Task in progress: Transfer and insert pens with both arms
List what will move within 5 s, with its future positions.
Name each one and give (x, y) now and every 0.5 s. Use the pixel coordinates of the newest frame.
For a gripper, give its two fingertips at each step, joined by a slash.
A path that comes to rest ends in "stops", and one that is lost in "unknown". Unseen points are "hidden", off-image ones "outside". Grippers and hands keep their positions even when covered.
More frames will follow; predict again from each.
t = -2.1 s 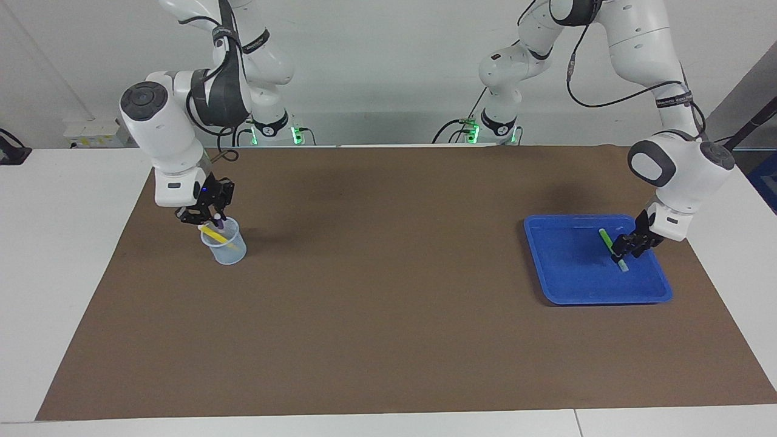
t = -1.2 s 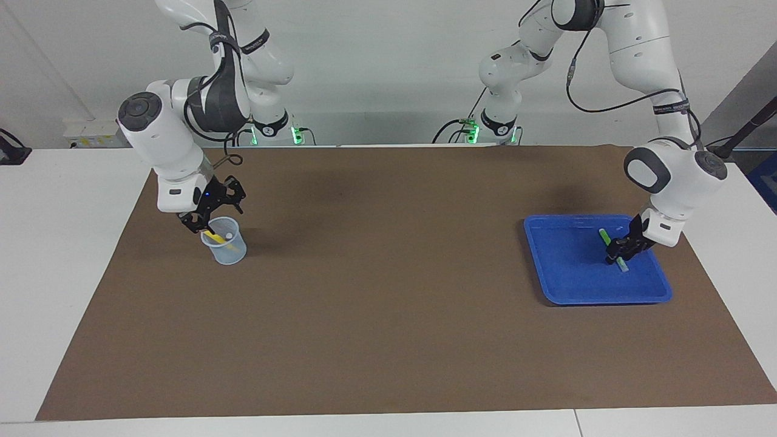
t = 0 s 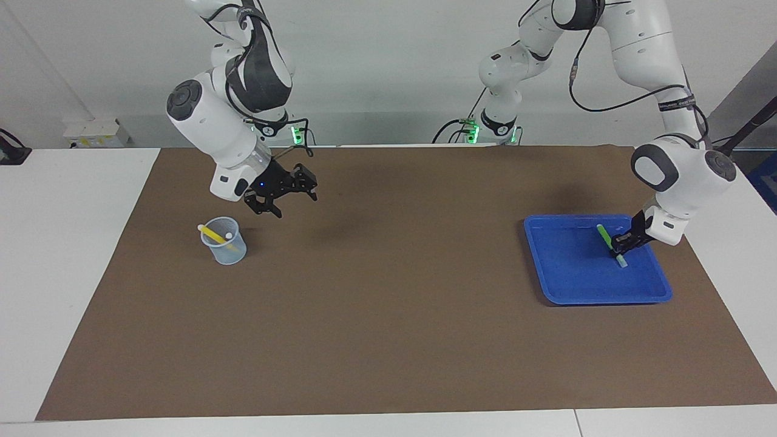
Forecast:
green pen: (612, 245) (613, 244) (612, 233) (599, 222) (575, 210) (553, 196) (524, 187) (512, 179) (509, 173) stops
robot's left gripper: (615, 256)/(620, 254) (617, 253)/(621, 251) (617, 244)/(621, 241) (607, 232)/(609, 229) (580, 223)/(581, 219) (563, 206)/(562, 201) (535, 196)/(533, 191) (523, 188)/(520, 182) (519, 182)/(518, 176) stops
robot's right gripper: (281, 215)/(314, 200) (306, 207)/(339, 195) (324, 201)/(357, 192) (344, 197)/(373, 190) (388, 188)/(416, 182) (420, 183)/(445, 180) (441, 170)/(463, 165) (462, 164)/(482, 159) (474, 168)/(489, 163) (490, 169)/(507, 164) (494, 169)/(506, 165)

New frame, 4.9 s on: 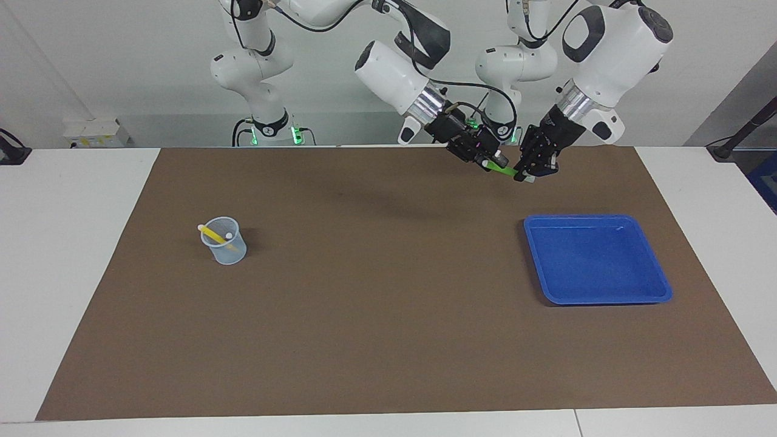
green pen: (509, 171) (509, 171) (511, 171) (500, 181) (472, 192) (404, 197) (320, 189) (256, 189) (226, 210) (222, 226) (227, 237)
robot's left gripper: (518, 179)/(517, 174) (519, 178)/(517, 173) (521, 178)/(519, 173) (521, 182)/(516, 167) (523, 182)/(518, 163) (551, 177)/(556, 163) (579, 172)/(596, 163) (598, 166)/(626, 158) (608, 170)/(638, 162) (593, 173)/(627, 166) (597, 176)/(632, 170)
robot's right gripper: (493, 169)/(507, 165) (496, 169)/(504, 167) (497, 170)/(502, 169) (495, 173)/(500, 172) (472, 194)/(477, 192) (400, 208)/(406, 205) (317, 192)/(323, 189) (249, 203)/(255, 198) (224, 214)/(229, 209) (216, 222)/(221, 217) (219, 224)/(233, 211)

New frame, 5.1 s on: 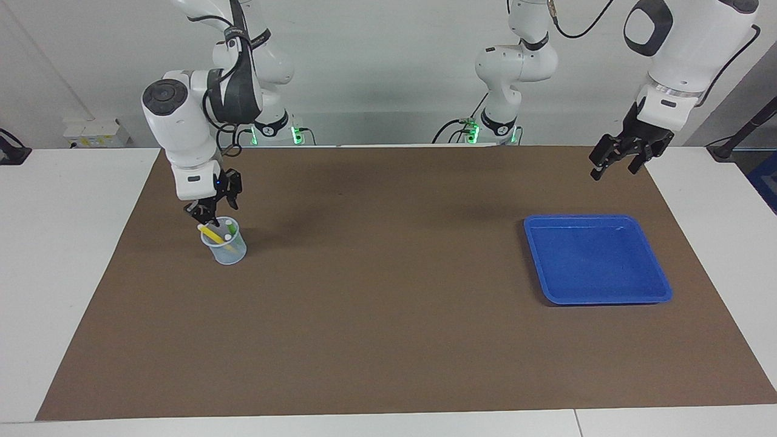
robot's right gripper: (214, 225)/(234, 208) (208, 203)/(241, 182) (211, 177)/(249, 161) (219, 184)/(257, 168) (226, 185)/(265, 172) (222, 186)/(262, 174) (221, 186)/(261, 174) (218, 187)/(258, 175) (216, 187)/(257, 176) (194, 174)/(237, 166) (182, 173)/(226, 166)

